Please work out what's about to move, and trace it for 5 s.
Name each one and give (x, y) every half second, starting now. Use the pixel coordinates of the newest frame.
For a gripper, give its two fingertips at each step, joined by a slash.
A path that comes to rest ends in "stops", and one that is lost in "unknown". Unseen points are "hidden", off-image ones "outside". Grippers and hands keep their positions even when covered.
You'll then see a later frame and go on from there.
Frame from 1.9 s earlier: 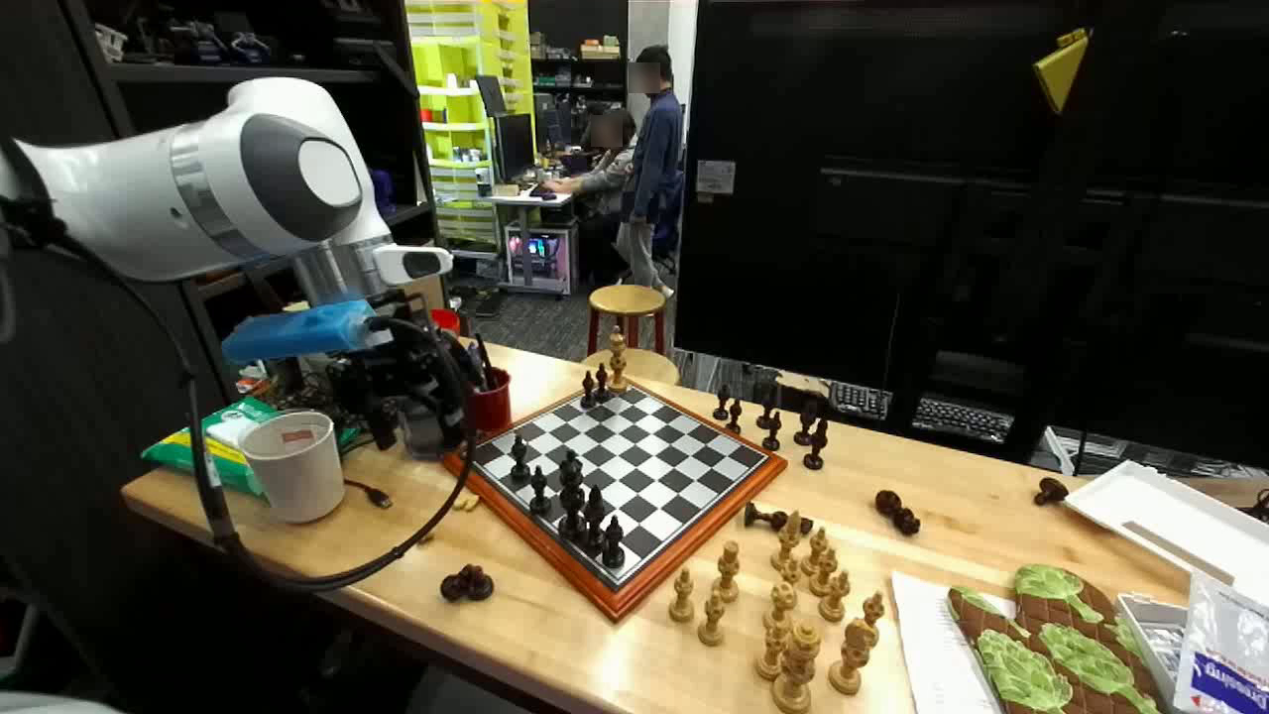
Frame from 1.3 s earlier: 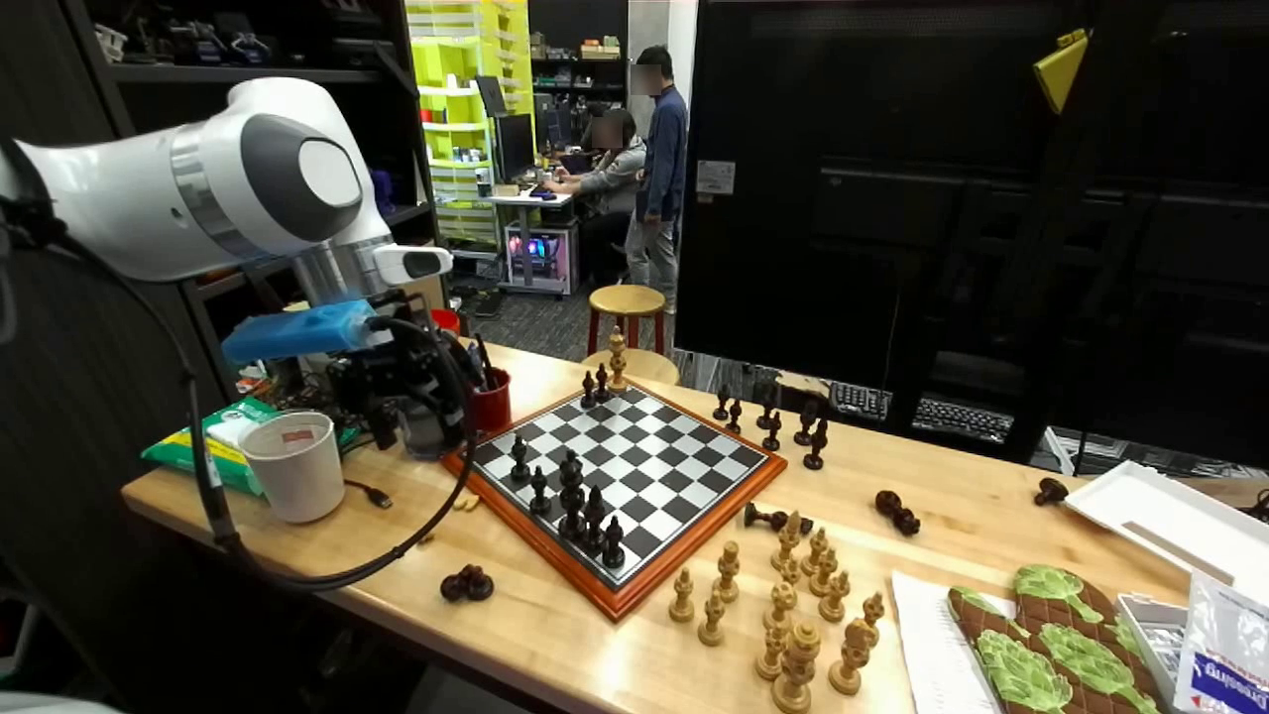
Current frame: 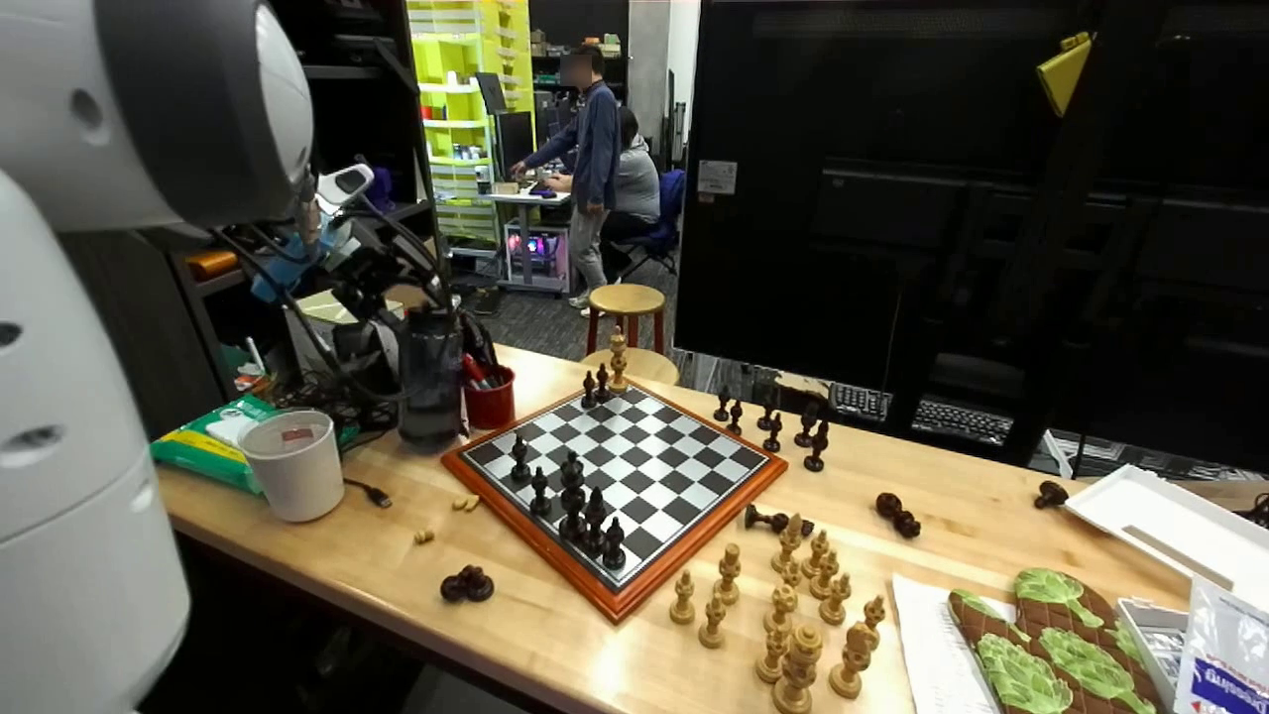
gripper: (448, 306)/(409, 332) (439, 180)/(417, 219) (431, 92)/(426, 141) (421, 59)/(417, 94) (420, 44)/(423, 78) outside/(464, 38) outside/(507, 2) outside/(553, 33) (635, 52)/(619, 97) (650, 97)/(628, 135) (645, 121)/(620, 153)

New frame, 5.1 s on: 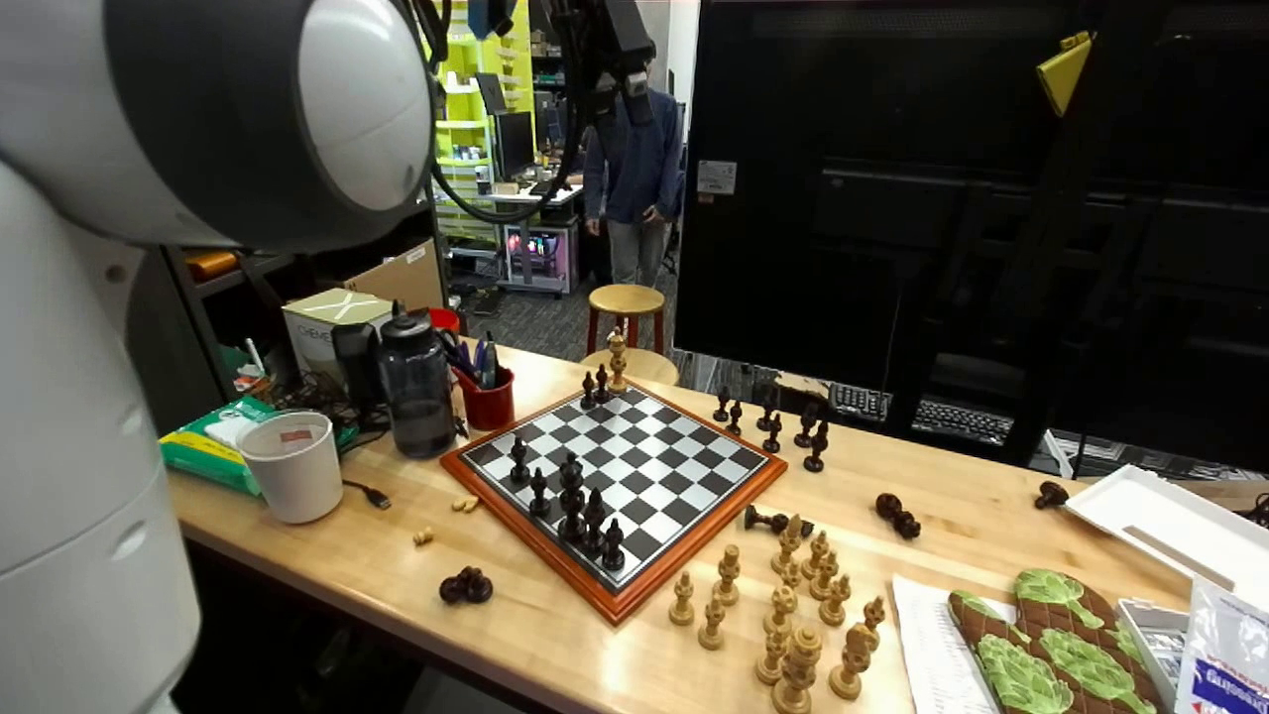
gripper: (646, 133)/(620, 163) (650, 221)/(621, 234) (639, 355)/(610, 348) (627, 380)/(597, 370) (627, 381)/(597, 371) (634, 376)/(610, 364) (682, 337)/(660, 322) (689, 351)/(642, 341) (688, 352)/(628, 348) (683, 353)/(620, 349) (661, 354)/(590, 354)

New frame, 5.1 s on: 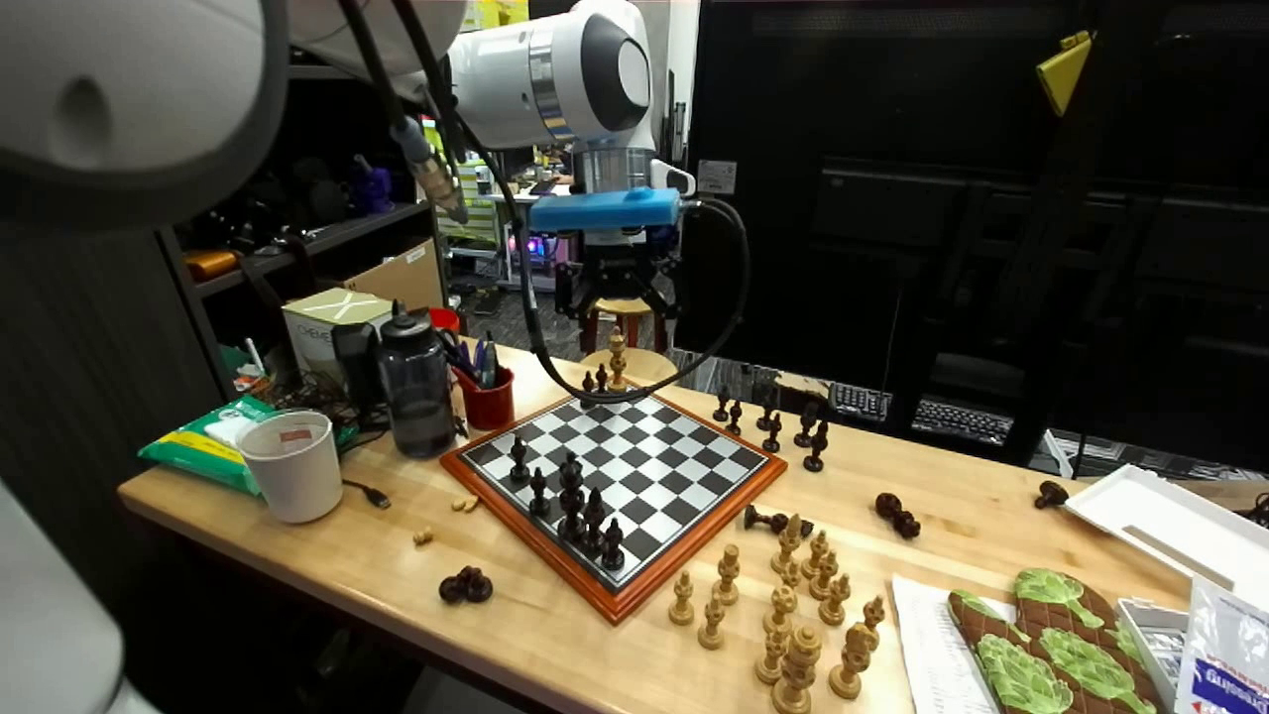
gripper: (661, 354)/(590, 353) (662, 355)/(591, 355) (690, 345)/(621, 341) (701, 343)/(636, 332) (694, 351)/(633, 331) (710, 337)/(650, 316) (736, 324)/(676, 304) (755, 312)/(694, 292) (752, 309)/(692, 290) (747, 314)/(687, 294) (734, 309)/(678, 290)

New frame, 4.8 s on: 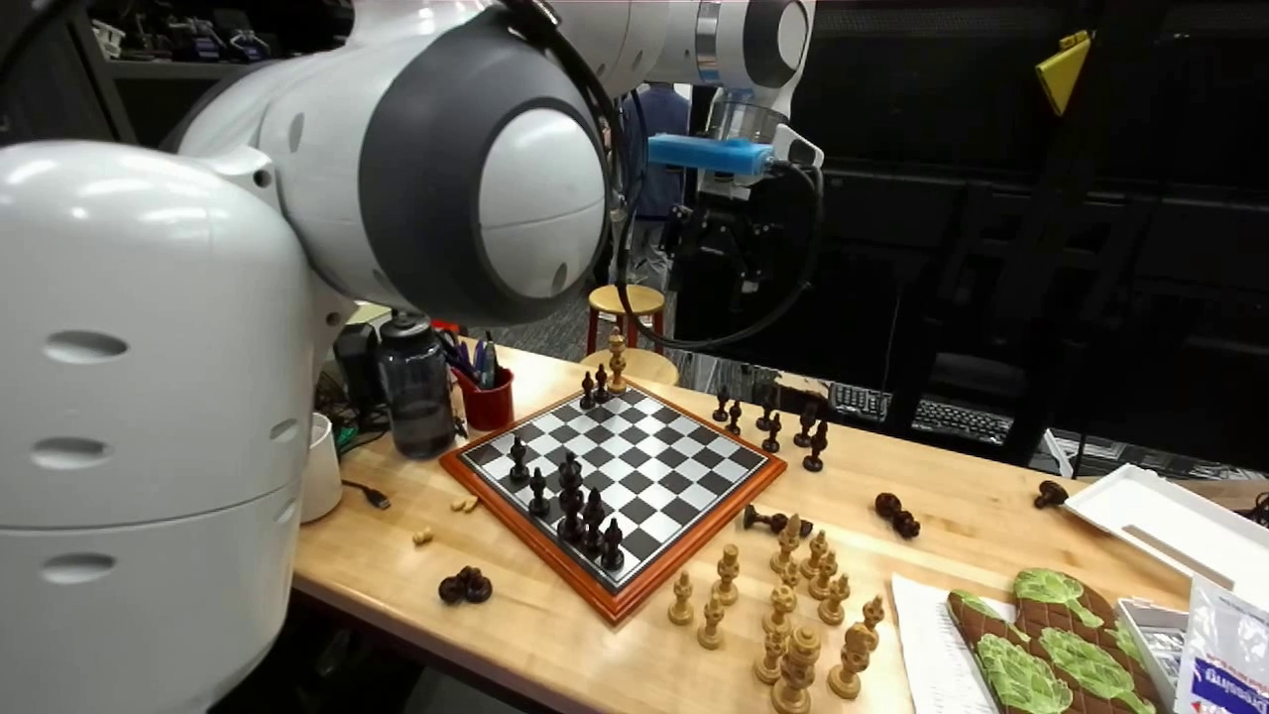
gripper: (732, 313)/(674, 295) (760, 298)/(706, 277) (804, 304)/(752, 284) (817, 326)/(768, 305) (831, 342)/(782, 319) (826, 358)/(778, 335) (830, 372)/(783, 347) (832, 385)/(785, 357) (824, 387)/(778, 359) (819, 401)/(775, 372) (824, 409)/(780, 379)

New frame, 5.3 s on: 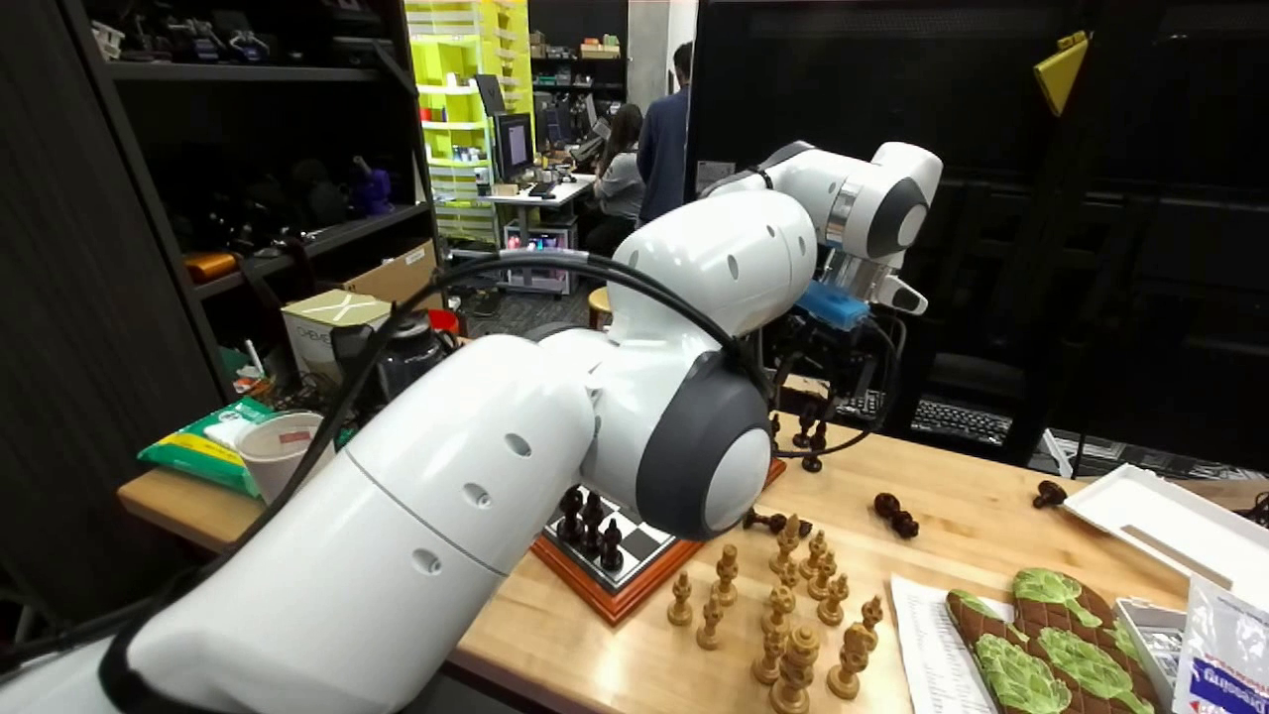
gripper: (821, 416)/(778, 386) (820, 424)/(777, 393) (847, 403)/(803, 373) (845, 409)/(801, 379) (848, 382)/(801, 357) (862, 389)/(814, 364) (866, 390)/(818, 365) (860, 387)/(813, 363) (857, 387)/(810, 361) stops

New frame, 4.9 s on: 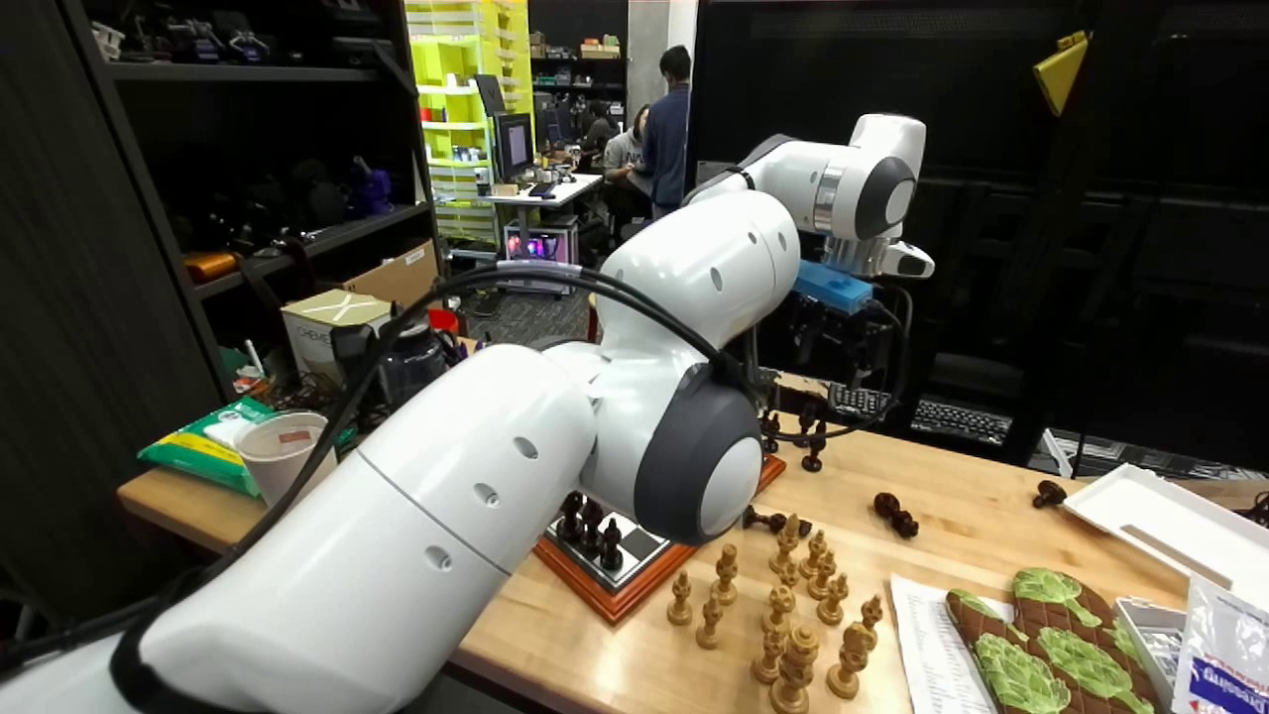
gripper: (849, 388)/(802, 363) (850, 387)/(803, 361) (848, 387)/(802, 361) (844, 383)/(798, 358) (845, 382)/(799, 358) (844, 383)/(798, 358) (830, 390)/(785, 365) (819, 397)/(772, 372) (810, 405)/(762, 381) (821, 404)/(772, 378) (831, 406)/(782, 380)

